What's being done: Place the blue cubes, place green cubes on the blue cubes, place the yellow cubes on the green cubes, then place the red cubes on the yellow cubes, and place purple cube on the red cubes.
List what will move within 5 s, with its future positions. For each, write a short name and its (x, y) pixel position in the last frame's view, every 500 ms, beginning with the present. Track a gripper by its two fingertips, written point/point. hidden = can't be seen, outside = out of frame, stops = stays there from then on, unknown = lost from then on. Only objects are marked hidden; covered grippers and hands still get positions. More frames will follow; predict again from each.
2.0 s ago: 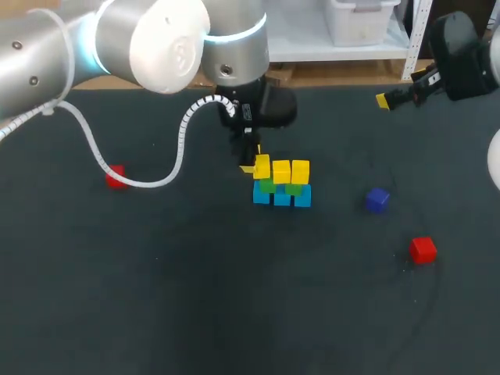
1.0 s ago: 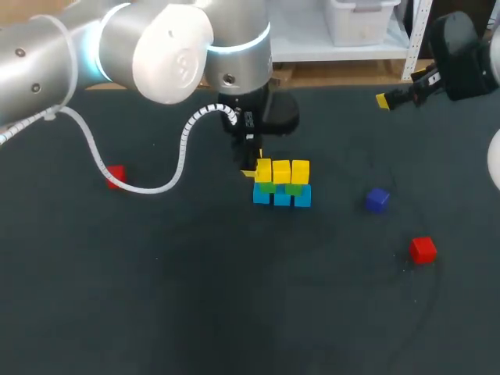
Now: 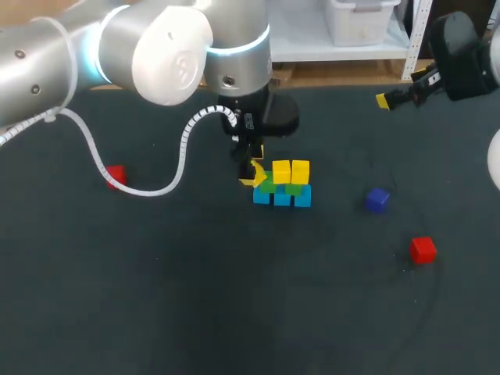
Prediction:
yellow cube: (256, 173) (200, 212) (191, 219) (191, 219) (191, 219) (192, 220) (193, 221) (196, 216) (208, 182) (235, 168) (253, 161)
robot's left gripper: (258, 157)/(251, 181) (246, 156)/(240, 186) (208, 167)/(220, 199) (191, 192)/(190, 230) (187, 200)/(186, 239) (188, 205)/(186, 241) (191, 213)/(191, 234) (194, 214)/(194, 226) (206, 165)/(207, 177) (241, 149)/(241, 160) (253, 154)/(253, 164)

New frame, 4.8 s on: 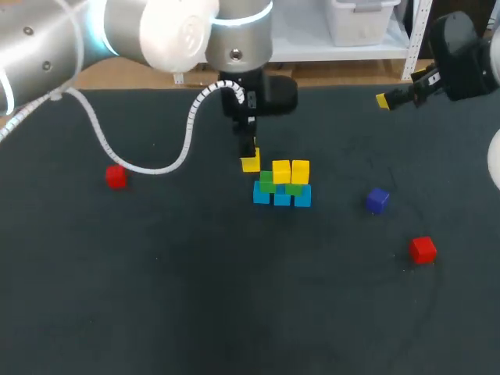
yellow cube: (251, 160) (256, 163) (261, 167) (263, 170) stops
robot's left gripper: (250, 151)/(249, 161) (256, 154)/(256, 165) (260, 157)/(260, 169) (261, 161)/(261, 172) (263, 161)/(263, 173) (263, 162)/(263, 174) (263, 163)/(263, 175) (263, 163)/(263, 175) (263, 163)/(263, 176) (263, 155)/(264, 184) (235, 141)/(247, 174)

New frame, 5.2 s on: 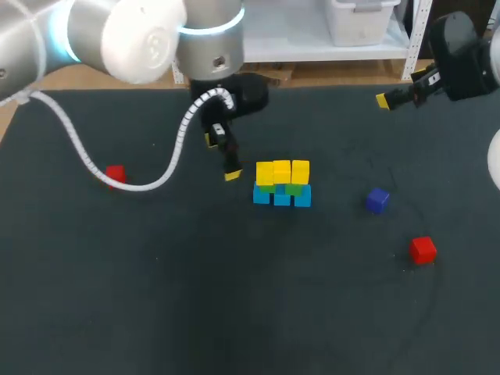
red cube: (116, 177) (116, 177) (116, 177) (116, 177) (116, 177) (116, 177) (116, 177) (116, 177) (150, 163) (193, 146) (237, 128)
robot's left gripper: (215, 145)/(230, 175) (159, 159)/(190, 181) (124, 172)/(168, 180) (107, 184)/(152, 184) (102, 183)/(148, 179) (97, 181)/(142, 176) (103, 179)/(127, 176) (108, 183)/(123, 181) (118, 176)/(133, 176) (155, 131)/(168, 135) (219, 116)/(228, 125)

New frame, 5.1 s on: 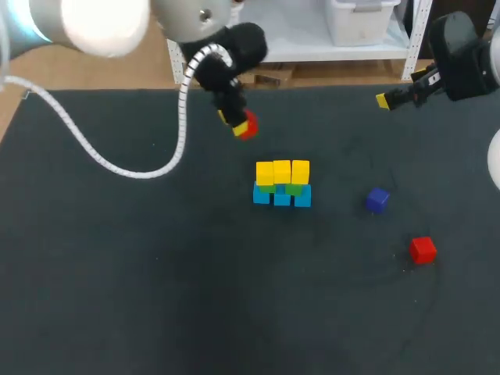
red cube: (245, 125) (257, 137) (268, 148) (277, 157) (278, 158) stops
robot's left gripper: (232, 121)/(239, 130) (253, 135)/(253, 147) (265, 149)/(257, 160) (271, 148)/(265, 159) (270, 150)/(266, 162) (266, 154)/(263, 166) (265, 153)/(263, 165) (265, 151)/(263, 164) (267, 150)/(264, 165) (268, 147)/(265, 163) (268, 146)/(266, 159)

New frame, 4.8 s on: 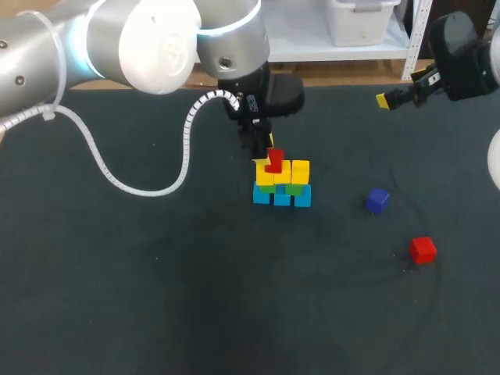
robot's left gripper: (268, 147)/(265, 162) (266, 147)/(264, 160) (262, 126)/(261, 163) (231, 105)/(240, 143) (174, 93)/(199, 127) (126, 91)/(163, 120) (90, 97)/(135, 123) (68, 110)/(115, 131) (69, 116)/(115, 137) stops
robot's right gripper: (382, 102)/(414, 81) (382, 102)/(414, 81) (382, 102)/(414, 81) (382, 102)/(414, 81) (382, 101)/(414, 81) (382, 102)/(414, 81) (382, 102)/(414, 81) (382, 102)/(414, 81) (382, 102)/(414, 81) (382, 102)/(414, 81) (376, 122)/(404, 97)

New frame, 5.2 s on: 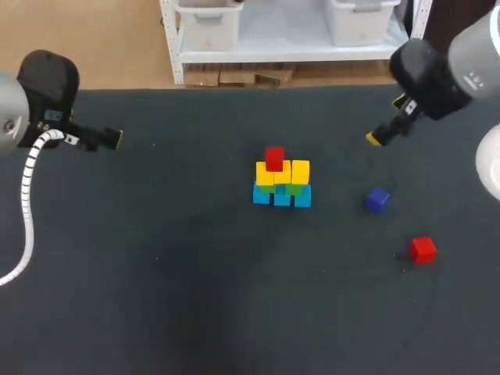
red cube: (423, 250) (423, 250) (423, 250) (423, 250) (423, 250) (423, 250) (422, 242) (420, 222) (383, 170) (341, 162) (321, 163)
robot's right gripper: (373, 139)/(398, 109) (404, 179)/(411, 138) (439, 235)/(420, 192) (432, 253)/(412, 216) (435, 264)/(417, 224) (435, 276)/(417, 235) (425, 261)/(419, 242) (419, 227)/(415, 212) (381, 173)/(379, 159) (340, 165)/(338, 151) (320, 167)/(318, 153)

